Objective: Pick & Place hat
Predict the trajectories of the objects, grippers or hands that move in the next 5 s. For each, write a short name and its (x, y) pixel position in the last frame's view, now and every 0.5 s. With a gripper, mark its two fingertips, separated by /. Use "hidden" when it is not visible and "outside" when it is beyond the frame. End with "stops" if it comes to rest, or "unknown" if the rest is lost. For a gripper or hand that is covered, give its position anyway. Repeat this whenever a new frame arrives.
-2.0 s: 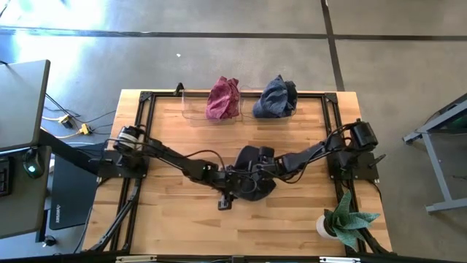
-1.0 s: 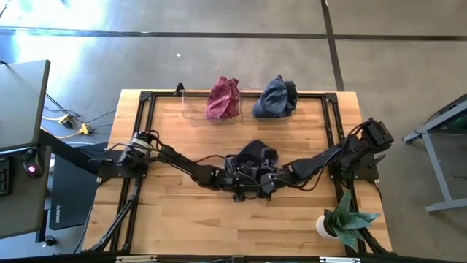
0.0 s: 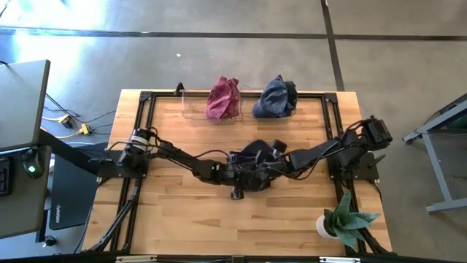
navy blue baseball cap: (253, 165) (255, 164) (256, 164) (261, 161) (264, 163) (266, 165) stops
robot's left gripper: (245, 172)/(246, 182) (242, 168)/(244, 178) (239, 158)/(241, 168) (238, 151)/(241, 160) (239, 152)/(241, 162) (239, 158)/(242, 168) (239, 160)/(241, 170) (249, 156)/(252, 166) (251, 162)/(253, 172) (252, 169)/(252, 179) (253, 172)/(253, 182)
robot's right gripper: (259, 159)/(259, 159) (262, 160)/(262, 159) (258, 172)/(260, 166) (268, 179)/(268, 178) (274, 176)/(274, 176) (256, 167)/(257, 164) (258, 157)/(259, 156) (264, 186)/(264, 186) (262, 169)/(262, 168) (265, 175)/(265, 175) (257, 183)/(257, 183)

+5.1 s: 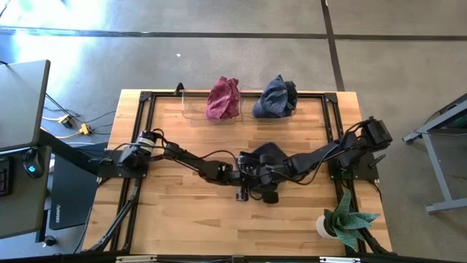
navy blue baseball cap: (266, 167) (261, 169) (261, 170) (261, 172) (262, 174) (262, 175) (261, 175) (262, 177) (264, 179) (265, 182) (266, 183)
robot's left gripper: (253, 172)/(253, 182) (248, 173)/(247, 183) (249, 173)/(248, 183) (243, 169)/(243, 176) (239, 158)/(240, 163) (243, 165)/(243, 170) (230, 171)/(230, 176) (228, 173)/(229, 179) (235, 183)/(235, 189) (254, 187)/(252, 191) (256, 195)/(256, 195)
robot's right gripper: (257, 181)/(257, 181) (254, 180)/(254, 180) (258, 181)/(258, 181) (260, 181)/(260, 181) (268, 192)/(268, 192) (263, 191)/(263, 191) (254, 194)/(253, 188) (257, 203)/(254, 192) (260, 196)/(260, 195) (259, 202)/(259, 202) (261, 204)/(261, 203)

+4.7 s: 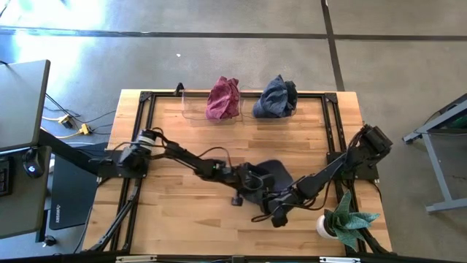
navy blue baseball cap: (266, 183) (266, 183) (269, 175) (266, 124) (268, 82) (262, 95) (264, 97) stops
robot's left gripper: (254, 188)/(254, 190) (253, 190)/(253, 190) (232, 168)/(232, 168) (226, 171)/(226, 171) stops
robot's right gripper: (258, 204)/(258, 204) (264, 203)/(264, 202) (262, 182)/(262, 182) (263, 114)/(263, 114) (258, 70)/(258, 70) (249, 92)/(249, 92) (259, 102)/(261, 100) (259, 106)/(265, 98) (257, 96)/(267, 88) (260, 99)/(261, 98) (260, 94)/(260, 93)

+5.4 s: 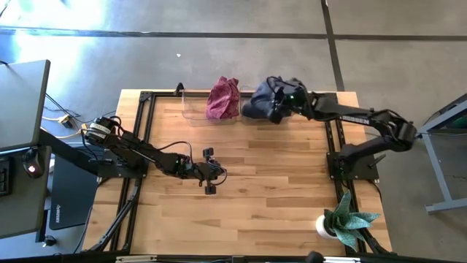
robot's right gripper: (270, 98)/(271, 98) (264, 114)/(266, 106) (271, 113)/(272, 112) (271, 113)/(271, 113) (274, 114)/(274, 113) (274, 116)/(274, 116) (270, 125)/(272, 119) (284, 114)/(285, 113) (285, 113)/(285, 113) (284, 110)/(286, 107) (267, 110)/(269, 108)

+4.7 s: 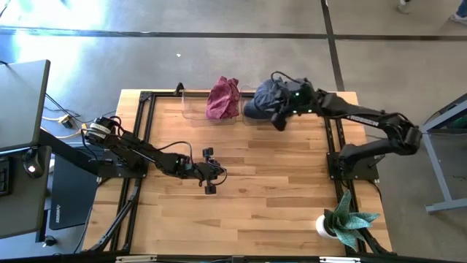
robot's left gripper: (226, 170)/(226, 170) (226, 170)/(226, 170) (224, 173)/(224, 173) (212, 174)/(212, 174) (198, 155)/(198, 155) (189, 150)/(189, 150) (188, 151)/(188, 151) stops
robot's right gripper: (268, 111)/(270, 107) (273, 112)/(274, 112) (268, 121)/(268, 120) (266, 167)/(266, 167) (286, 167)/(286, 167) (288, 164)/(288, 164) (294, 163)/(294, 163) (295, 158)/(295, 158) (294, 143)/(294, 142) stops

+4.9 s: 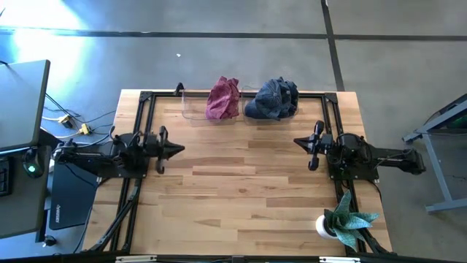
robot's left gripper: (185, 148)/(185, 148) (184, 158)/(184, 158) stops
robot's right gripper: (294, 141)/(294, 140) (294, 141)/(294, 140) (294, 141)/(294, 140) (294, 145)/(294, 144) (295, 158)/(295, 157) stops

